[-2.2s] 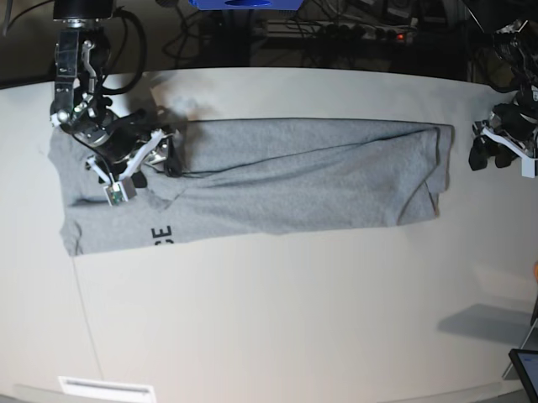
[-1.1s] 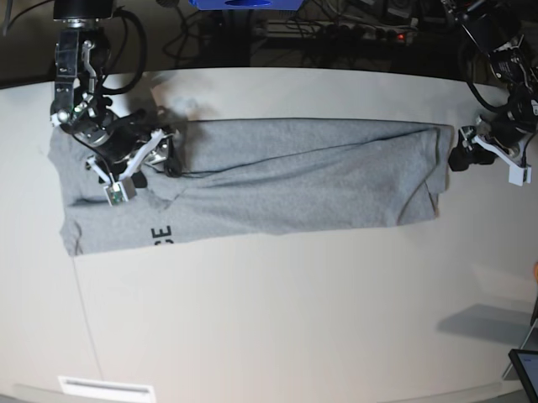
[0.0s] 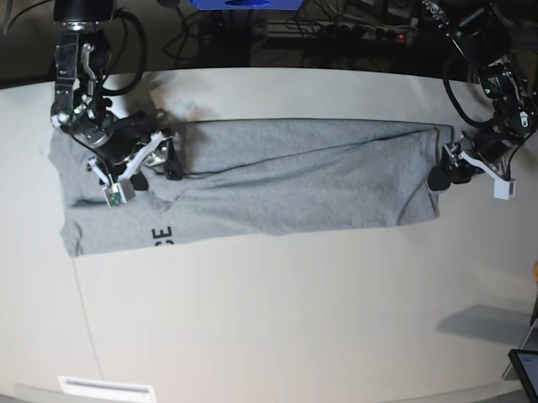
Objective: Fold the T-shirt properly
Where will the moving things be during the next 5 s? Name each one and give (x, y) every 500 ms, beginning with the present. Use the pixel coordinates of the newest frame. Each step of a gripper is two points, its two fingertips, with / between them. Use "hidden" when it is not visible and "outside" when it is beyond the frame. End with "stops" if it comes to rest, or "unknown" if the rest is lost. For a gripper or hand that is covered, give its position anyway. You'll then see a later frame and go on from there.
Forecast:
grey T-shirt: (245, 180) (245, 180) (245, 180) (245, 180) (245, 179) (243, 179) (231, 183) (214, 185) (203, 186) (197, 186) (192, 186)
robot's left gripper: (448, 175)/(428, 180) (427, 186)/(407, 189) (418, 187)/(398, 190) (400, 185)/(390, 186) (400, 181)/(398, 181) (399, 188)/(396, 188) (371, 197)/(369, 196) (320, 211)/(318, 210) (308, 220)/(305, 219) (281, 215)/(279, 214) (266, 208)/(264, 207)

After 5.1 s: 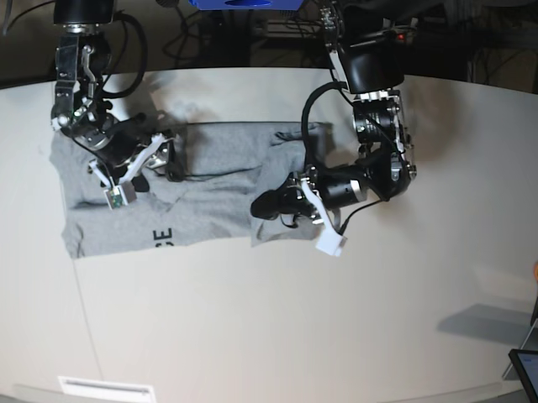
robot's left gripper: (257, 207)/(255, 206) (241, 212)/(230, 206) (226, 221)/(221, 218) (183, 217)/(178, 207) (300, 229)/(296, 226) (347, 223)/(346, 223) (312, 218)/(312, 218) (284, 206)/(284, 206) (239, 192)/(239, 192) (210, 194)/(209, 194) (209, 199)/(209, 199)

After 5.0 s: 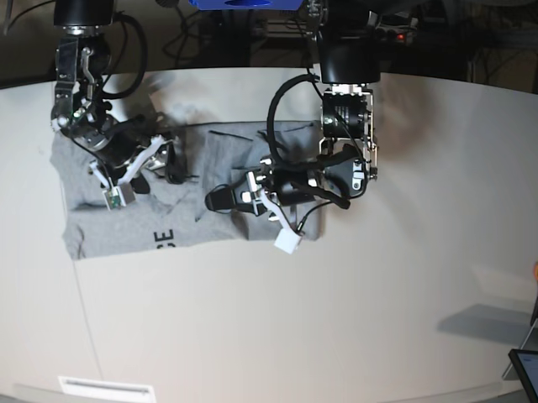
robot's left gripper: (209, 199)/(209, 199) (187, 180)/(187, 180) (171, 173)/(171, 173) (215, 218)/(215, 218) (265, 181)/(265, 181) (294, 193)/(294, 193) (381, 192)/(381, 192) (450, 164)/(450, 164) (463, 151)/(463, 151) (461, 144)/(461, 144) (461, 143)/(461, 143)
robot's right gripper: (176, 179)/(147, 186) (176, 179)/(147, 186) (176, 179)/(147, 186) (177, 183)/(149, 189) (176, 182)/(148, 189) (176, 176)/(146, 186) (246, 155)/(214, 172) (290, 135)/(256, 148) (288, 132)/(254, 144) (289, 144)/(256, 156) (293, 145)/(272, 154)

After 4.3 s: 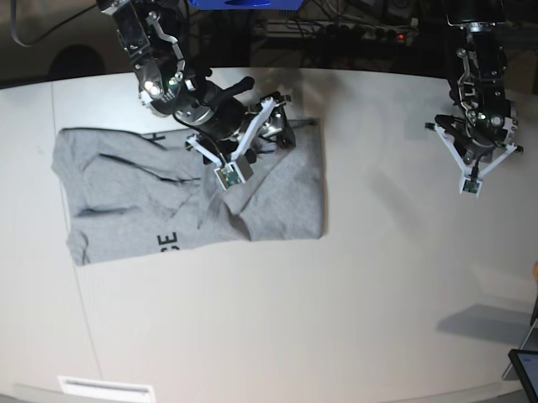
robot's left gripper: (462, 147)/(462, 147) (461, 143)/(461, 143) (461, 143)/(461, 143) (462, 143)/(461, 143) (462, 144)/(461, 144) (462, 143)/(461, 143) (462, 143)/(461, 143) (462, 143)/(462, 143) (462, 143)/(462, 143) (462, 143)/(462, 143) (461, 135)/(461, 135)
robot's right gripper: (288, 145)/(254, 157) (298, 140)/(266, 153) (300, 137)/(266, 151) (279, 147)/(243, 157) (278, 139)/(243, 149) (290, 133)/(256, 144) (274, 145)/(239, 156) (299, 133)/(264, 148) (305, 137)/(270, 154) (307, 135)/(276, 149) (298, 146)/(283, 154)

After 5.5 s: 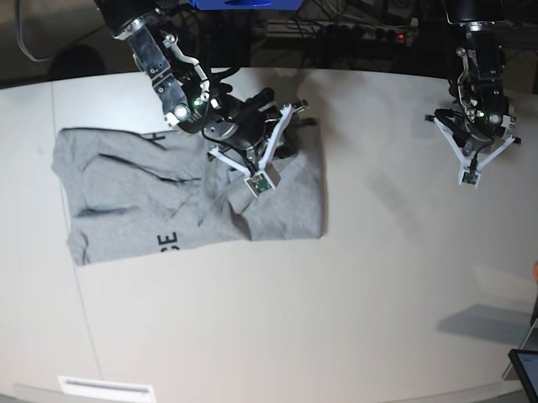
robot's right gripper: (288, 151)/(287, 151) (250, 171)/(249, 171) (224, 176)/(223, 176) (235, 179)/(224, 181) (282, 153)/(257, 159) (291, 143)/(265, 153) (292, 144)/(267, 153) (292, 145)/(267, 153) (289, 147)/(288, 147) (251, 164)/(251, 165) (225, 173)/(224, 174)

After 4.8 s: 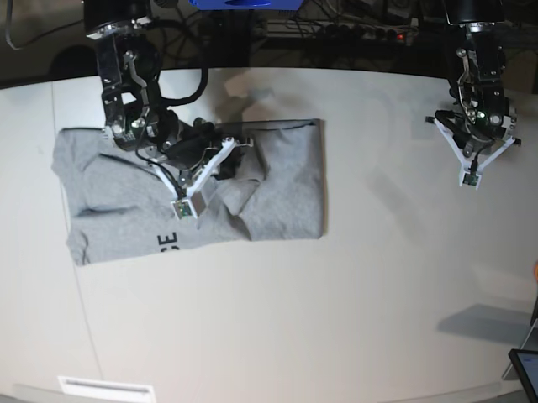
robot's left gripper: (461, 137)/(461, 137) (462, 137)/(461, 137) (462, 142)/(462, 142) (462, 142)/(462, 142) (454, 146)/(454, 146) (430, 180)/(430, 180) (360, 182)/(359, 182) (335, 185)/(335, 185) (337, 177)/(336, 177) stops
robot's right gripper: (230, 172)/(229, 172) (206, 173)/(205, 173) (189, 160)/(188, 160) (177, 157)/(176, 157) (178, 150)/(178, 150) (171, 167)/(156, 162) (207, 216)/(190, 216) (214, 233)/(198, 232) (211, 229)/(187, 228) (208, 225)/(193, 224) (199, 228)/(199, 228)

